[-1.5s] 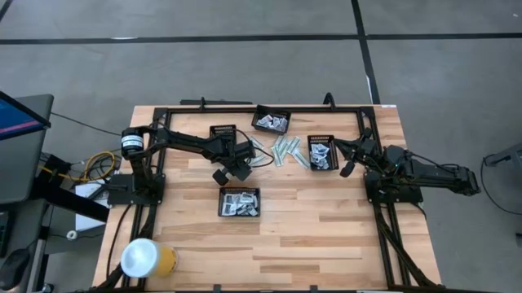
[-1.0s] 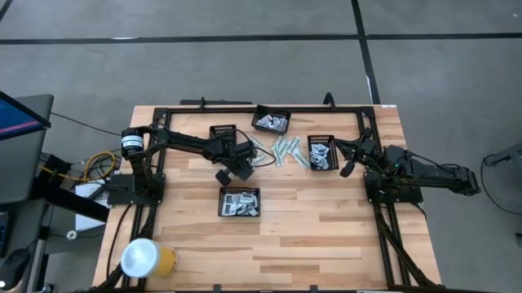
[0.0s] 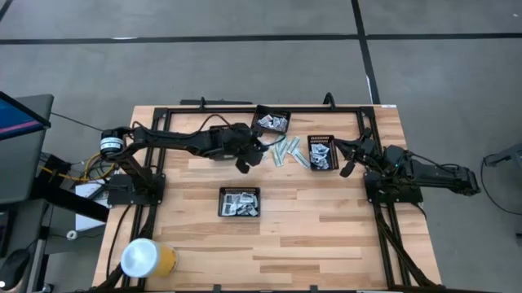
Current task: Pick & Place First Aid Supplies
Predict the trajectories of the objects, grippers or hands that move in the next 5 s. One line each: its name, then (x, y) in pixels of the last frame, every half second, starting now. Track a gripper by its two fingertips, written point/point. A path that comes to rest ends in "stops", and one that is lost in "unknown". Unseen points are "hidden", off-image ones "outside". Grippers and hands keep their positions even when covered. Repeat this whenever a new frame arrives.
small white packet: (264, 156) (265, 145) (266, 133) (267, 121) stops
robot's left gripper: (268, 148)/(268, 149) (274, 130)/(274, 130) (272, 116)/(272, 116) (267, 109)/(267, 110) (266, 107)/(266, 108) (258, 117)/(259, 118) (239, 137)/(239, 138) (242, 137)/(242, 138) (246, 141)/(247, 144) (246, 142)/(246, 147) (248, 147)/(248, 152)

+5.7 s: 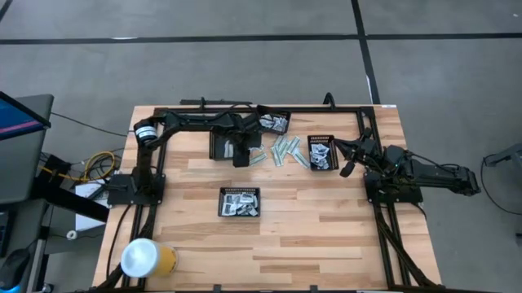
robot's left gripper: (248, 149)/(248, 154) (248, 146)/(247, 152) (248, 148)/(247, 153) (247, 149)/(247, 154) (247, 152)/(247, 152) (249, 144)/(249, 144) (250, 150)/(250, 150) (241, 180)/(241, 181) (237, 207)/(237, 207) stops

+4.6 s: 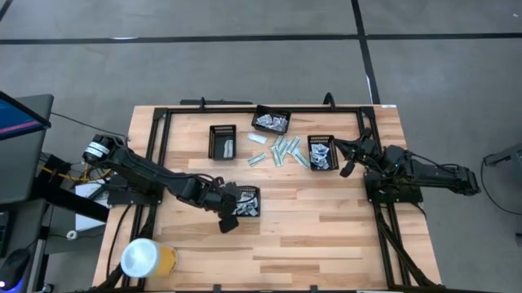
robot's left gripper: (236, 206)/(237, 207) (239, 205)/(241, 209) (242, 194)/(244, 198) (243, 161)/(245, 164) (240, 139)/(241, 142) (247, 130)/(249, 132) (254, 135)/(255, 138) (260, 140)/(261, 146) (261, 151)/(262, 158) (259, 154)/(260, 161) (257, 158)/(258, 162)

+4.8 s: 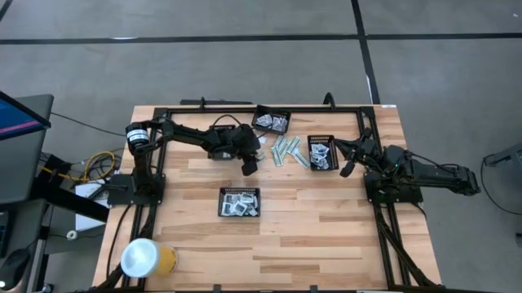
wrapped bandage strip: (257, 160) (257, 160) (257, 160) (257, 160) (257, 160) (257, 160) (257, 159) (257, 158) (257, 158) hidden (220, 141)
robot's left gripper: (258, 155)/(259, 161) (257, 158)/(258, 162) (261, 151)/(262, 154) (266, 146)/(267, 149) (263, 152)/(264, 156) (262, 151)/(264, 159) (259, 155)/(261, 162) (260, 157)/(260, 157) (260, 152)/(260, 152) (257, 136)/(257, 136) (223, 126)/(223, 127)

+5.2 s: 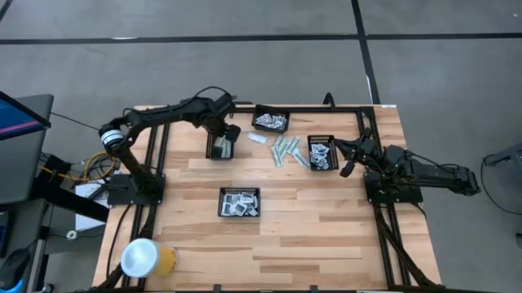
robot's left gripper: (222, 133)/(222, 133) (223, 132)/(225, 133) (239, 129)/(244, 132) (262, 134)/(264, 139) (266, 141)/(267, 146) (259, 135)/(261, 140) (256, 137)/(259, 141) (254, 137)/(258, 141) (253, 138)/(256, 142) (255, 143)/(257, 146) (256, 145)/(256, 145)

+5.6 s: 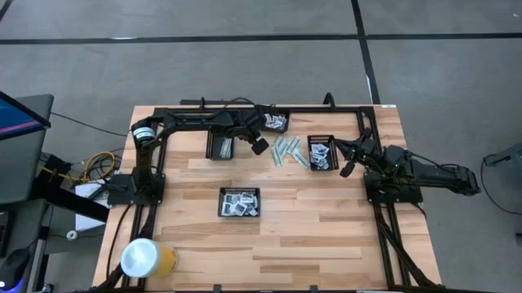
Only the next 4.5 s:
wrapped bandage strip: (257, 139) (257, 140) (257, 141) (257, 141) (257, 141) (256, 141) (255, 139) (251, 131) (233, 126) hidden
robot's left gripper: (257, 136)/(257, 136) (256, 138)/(257, 140) (253, 137)/(257, 143) (254, 138)/(257, 144) (254, 140)/(257, 146) (254, 143)/(256, 147) (254, 144)/(254, 145) (253, 134)/(253, 134) (229, 134)/(229, 134) (219, 143)/(220, 143)

